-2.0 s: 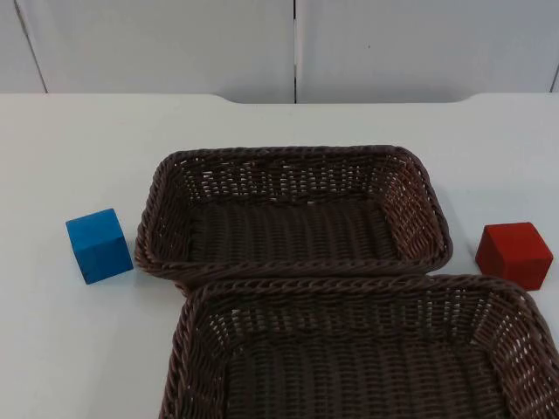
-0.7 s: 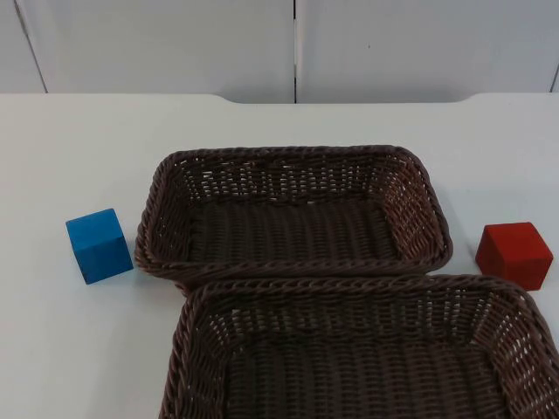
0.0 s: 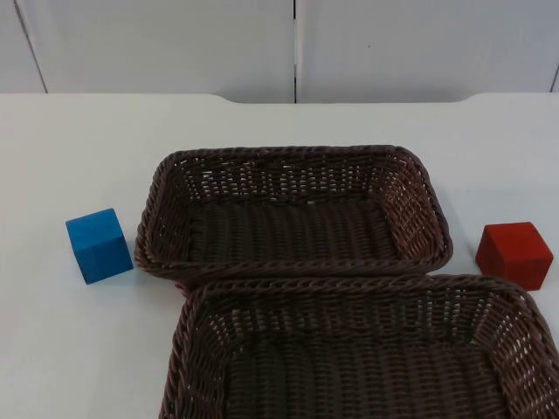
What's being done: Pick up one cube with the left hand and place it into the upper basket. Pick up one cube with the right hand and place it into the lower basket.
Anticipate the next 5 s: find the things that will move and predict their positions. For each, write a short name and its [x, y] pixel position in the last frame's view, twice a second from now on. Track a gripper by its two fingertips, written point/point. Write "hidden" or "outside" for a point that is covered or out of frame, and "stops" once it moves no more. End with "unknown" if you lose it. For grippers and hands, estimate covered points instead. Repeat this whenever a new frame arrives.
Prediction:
blue cube: [99, 246] [99, 246] [99, 246] [99, 246] [99, 246] [99, 246] [99, 246] [99, 246] [99, 246] [99, 246] [92, 236]
robot's left gripper: outside outside/[0, 114] [21, 164]/[86, 210] [43, 175]/[105, 224] [48, 174]/[112, 219] [60, 198]/[121, 242] [45, 231]/[97, 279] [56, 209]/[98, 267] [75, 208]/[112, 264] [79, 215]/[112, 271] [84, 230]/[102, 262]

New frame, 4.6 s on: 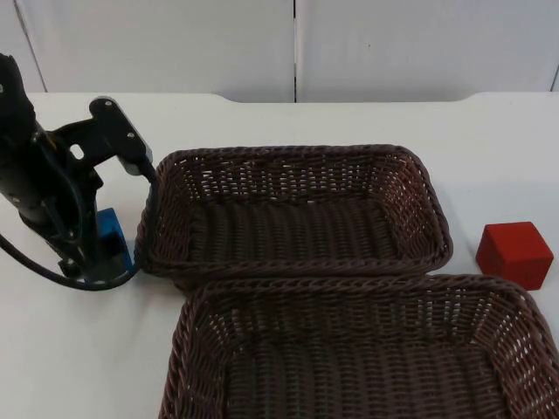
blue cube: [99, 246] [90, 234] [82, 222] [81, 191] [80, 159] [82, 138] [117, 141] [189, 157] [254, 174] [273, 200] [280, 218]
robot's left gripper: [81, 219]/[109, 266] [80, 232]/[99, 265] [55, 195]/[83, 224] [44, 132]/[84, 152] [44, 128]/[86, 146] [51, 128]/[94, 144] [69, 120]/[112, 133] [185, 143]/[223, 160] [241, 160]/[275, 177] [261, 197]/[294, 214] [259, 202]/[295, 222]

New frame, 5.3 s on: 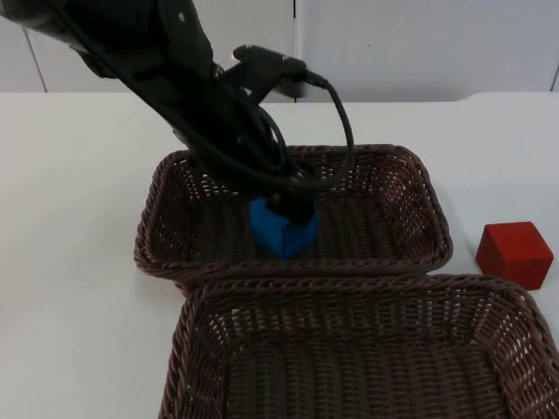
robot's left gripper: [254, 190]/[303, 216] [254, 107]/[310, 130] outside/[307, 7] outside outside outside outside outside outside outside outside

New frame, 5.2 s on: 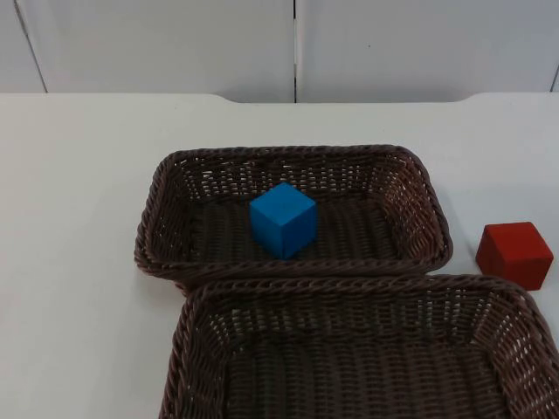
robot's right gripper: outside outside [557, 227]/outside [503, 229]/outside [469, 252]/[542, 248] [468, 247]/[540, 241] [486, 262]/[524, 259] [534, 163]/outside outside outside outside

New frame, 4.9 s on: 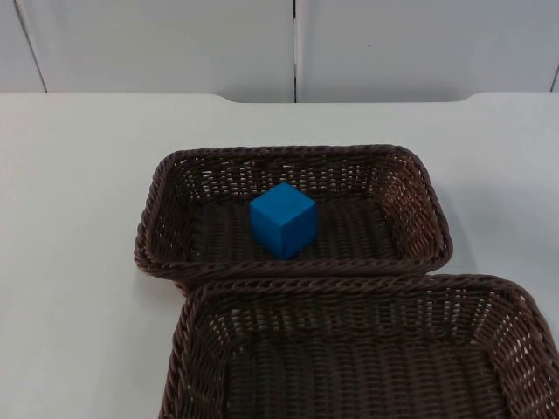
red cube: hidden hidden [462, 197] [416, 222] [383, 264] [347, 341] [344, 381] [353, 384] stops
robot's right gripper: outside [488, 144]/[531, 127] [424, 207]/[461, 176] [373, 227]/[405, 184] [345, 280]/[375, 235] [317, 354]/[344, 310] [315, 395]/[338, 351] [314, 415]/[345, 355] [297, 345]/[335, 284] [310, 180]/[361, 122] [355, 83]/[413, 28]

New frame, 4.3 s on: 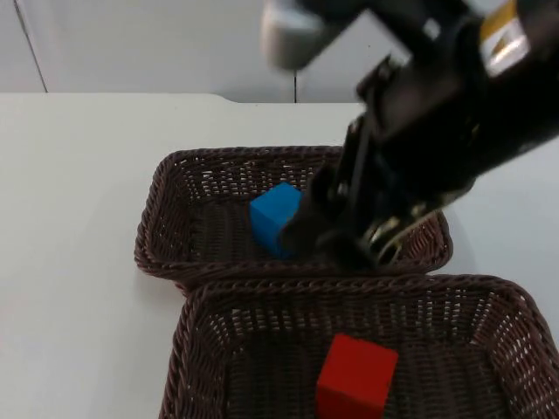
robot's right gripper: [299, 237]/[345, 177] [333, 115]/[390, 60] [416, 62]/[471, 4] outside outside outside outside outside outside outside outside

